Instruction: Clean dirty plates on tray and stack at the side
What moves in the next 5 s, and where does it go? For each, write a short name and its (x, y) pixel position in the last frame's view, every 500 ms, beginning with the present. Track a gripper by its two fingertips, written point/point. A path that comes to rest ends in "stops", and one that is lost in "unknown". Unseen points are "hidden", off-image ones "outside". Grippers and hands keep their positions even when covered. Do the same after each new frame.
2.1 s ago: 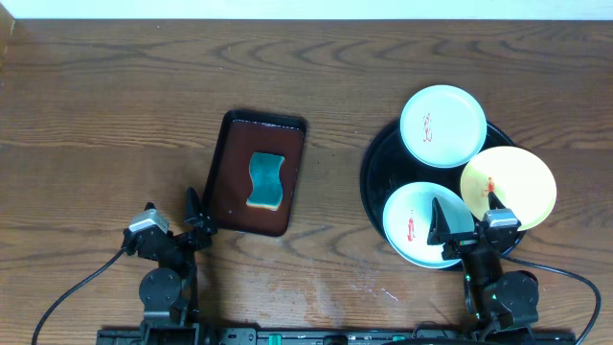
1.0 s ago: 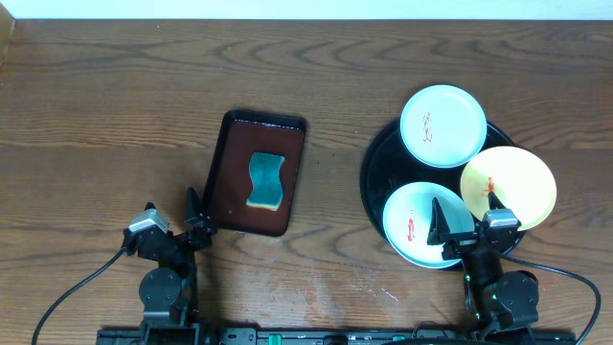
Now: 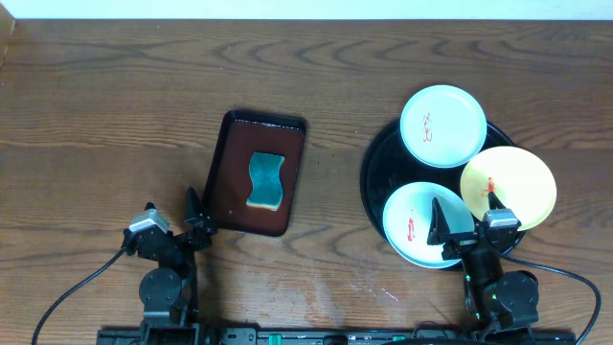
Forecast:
robot's left gripper: (151, 206)/(188, 191) (151, 206)/(188, 191) (151, 206)/(188, 191) (156, 189)/(196, 179) (181, 170)/(222, 159) (234, 192)/(272, 188) (266, 191)/(270, 191) (241, 182)/(279, 179) (260, 175)/(275, 175) (255, 185)/(271, 184) (263, 186)/(264, 186)
robot's right gripper: (436, 199)/(487, 194) (436, 199)/(487, 194) (433, 200)/(484, 193) (443, 191)/(499, 181) (415, 162)/(466, 146) (398, 167)/(442, 151) (398, 167)/(440, 153) (447, 170)/(480, 178) (454, 194)/(483, 203) (461, 201)/(488, 211) (466, 239)/(487, 252)

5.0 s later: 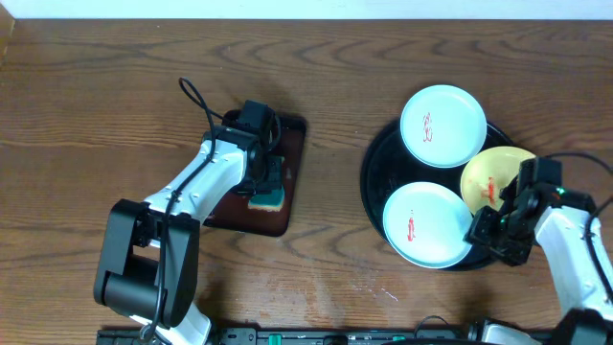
green and yellow sponge: (267, 183) (268, 183) (268, 183) (268, 183) (269, 182) (295, 179) (360, 171) (395, 182) (389, 192) (386, 181) (385, 181)
light blue plate: (428, 224) (421, 214) (413, 204) (409, 198) (409, 198) (408, 197) (405, 193) (404, 193) stops
light blue plate: (443, 126) (446, 125) (448, 124) (449, 124) (449, 124) (449, 124) (449, 124) (450, 125) (452, 127) stops
yellow plate: (509, 188) (510, 188) (512, 189) (513, 189) (513, 189) (514, 189) (514, 190) (514, 192) (511, 198) (508, 203) (508, 203)
robot's left gripper: (263, 186)/(264, 186) (260, 191)/(261, 191) (269, 176)/(271, 176) (258, 171)/(277, 171) (266, 186)/(268, 186) (277, 166)/(280, 166) (356, 171)/(358, 172) (397, 191)/(399, 191) (373, 187)/(375, 188) (394, 182)/(397, 182) (413, 204)/(415, 205)
robot's right gripper: (466, 238)/(488, 251) (462, 234)/(462, 234) (453, 207)/(453, 207) (446, 209)/(456, 213) (448, 206)/(458, 209) (449, 199)/(461, 202) (443, 198)/(444, 198) (443, 200)/(443, 200) (438, 203)/(438, 203) stops

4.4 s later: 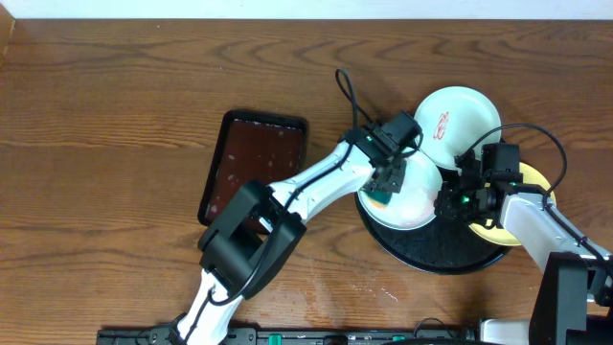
green and yellow sponge: (386, 181) (385, 181) (384, 180) (391, 185) (411, 199) (407, 195) (370, 174) (334, 153) (307, 155) (285, 173) (263, 190)
light blue plate: (399, 190) (399, 190) (399, 190) (400, 191) (400, 196) (399, 197) (397, 196) (395, 195) (399, 189) (406, 180) (414, 170)
light blue plate: (457, 127) (457, 127) (457, 127) (457, 127) (448, 125) (444, 124) (442, 124) stops
yellow plate: (508, 203) (508, 203) (508, 203) (508, 202) (507, 194) (506, 191) (504, 190) (502, 189) stops
robot's left gripper: (386, 180)/(388, 180) (415, 204)/(417, 204) (366, 182)/(368, 183) (388, 179)/(390, 180) (419, 208)/(421, 209) (404, 179)/(406, 180) (363, 168)/(365, 168) (340, 160)/(342, 161) (261, 136)/(266, 136) (245, 155)/(263, 154) (213, 139)/(249, 135)
robot's right gripper: (438, 204)/(438, 204) (438, 204)/(438, 204) (437, 205)/(437, 205) (438, 204)/(438, 204) (440, 204)/(440, 204) (440, 204)/(440, 204) (438, 203)/(438, 203) (432, 204)/(438, 205) (435, 203)/(435, 203) (460, 199)/(460, 199) (468, 176)/(468, 176)

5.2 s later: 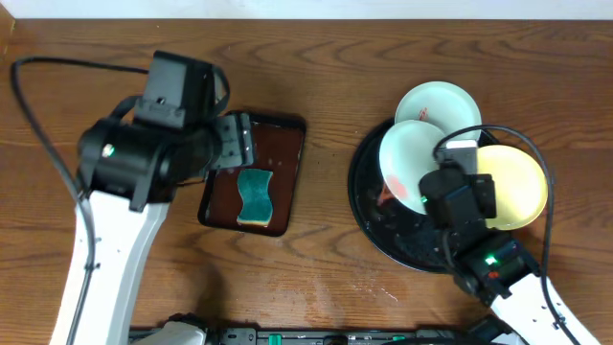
light blue plate: (417, 167) (402, 171) (398, 172) (400, 172) (400, 172) (454, 167) (508, 162) (561, 157) (570, 169) (579, 181) (579, 181)
robot's right gripper: (463, 166)/(463, 166) (434, 171)/(434, 171) (435, 172)/(435, 172) (435, 172)/(435, 172) (435, 172)/(435, 172) (438, 171)/(438, 171) (472, 163)/(472, 163) (599, 198)/(599, 198) outside (604, 158)/(611, 173) (540, 164)/(569, 180)

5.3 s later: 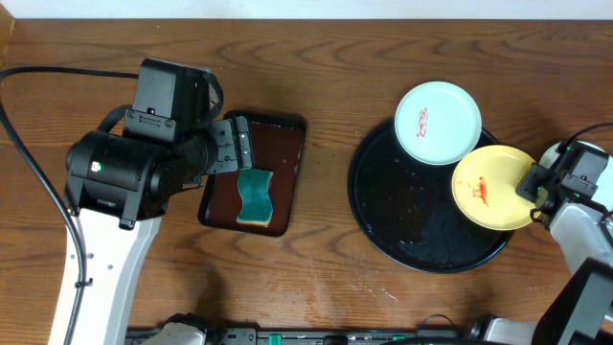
green and yellow sponge: (255, 197) (255, 197) (255, 197) (255, 197) (255, 197) (255, 197) (256, 191) (267, 174) (329, 178) (390, 182) (405, 194)
light blue plate: (438, 123) (415, 106) (409, 99) stops
yellow plate: (499, 187) (482, 179) (436, 194) (417, 199) stops
robot's left gripper: (195, 146)/(244, 140) (195, 146)/(244, 140) (195, 146)/(244, 140) (196, 136)/(246, 130) (199, 148)/(243, 143) (232, 183)/(258, 181) (254, 190)/(257, 190) (248, 162)/(251, 162) (270, 151)/(273, 151) (397, 164)/(400, 165) (404, 188)/(407, 189)
robot's right gripper: (533, 178)/(555, 189) (541, 192)/(541, 192) (479, 204)/(479, 204) (451, 199)/(467, 202) (436, 183)/(460, 183) (433, 184)/(459, 183) (434, 184)/(458, 183) (452, 182)/(473, 185) (452, 189)/(471, 194) (451, 191)/(457, 193) (452, 194)/(453, 195)

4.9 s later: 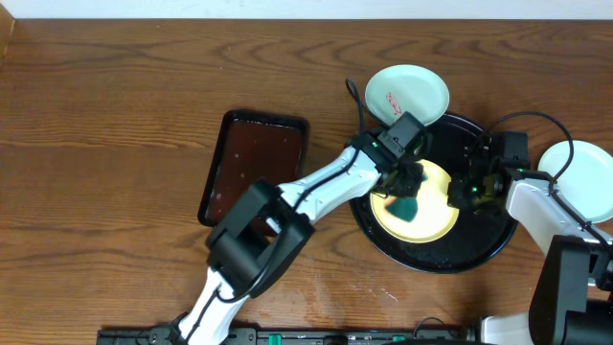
green and yellow sponge: (407, 195) (397, 190) (400, 198) (401, 199) (394, 189) (403, 197) (386, 184) (392, 182) (400, 195) (386, 192) (332, 167)
yellow plate: (415, 199) (407, 197) (404, 196) (401, 192) (398, 188) stops
round black tray: (432, 193) (427, 189) (425, 188) (422, 187) stops
robot's left gripper: (407, 187)/(410, 187) (378, 181)/(381, 182) (411, 195)/(413, 195) (384, 192)/(387, 193) (379, 176)/(381, 177) (416, 197)/(419, 197) (365, 173)/(368, 174) (387, 171)/(389, 171) (413, 199)/(415, 200) (369, 187)/(371, 188) (335, 159)/(338, 159)
robot's right gripper: (452, 195)/(454, 195) (444, 191)/(444, 191) (442, 189)/(442, 189) (439, 190)/(439, 190) (437, 190)/(437, 190) (437, 191)/(437, 191) (436, 191)/(436, 191) (436, 191)/(436, 191) (436, 191)/(436, 191) (436, 192)/(436, 192) (430, 192)/(436, 193)

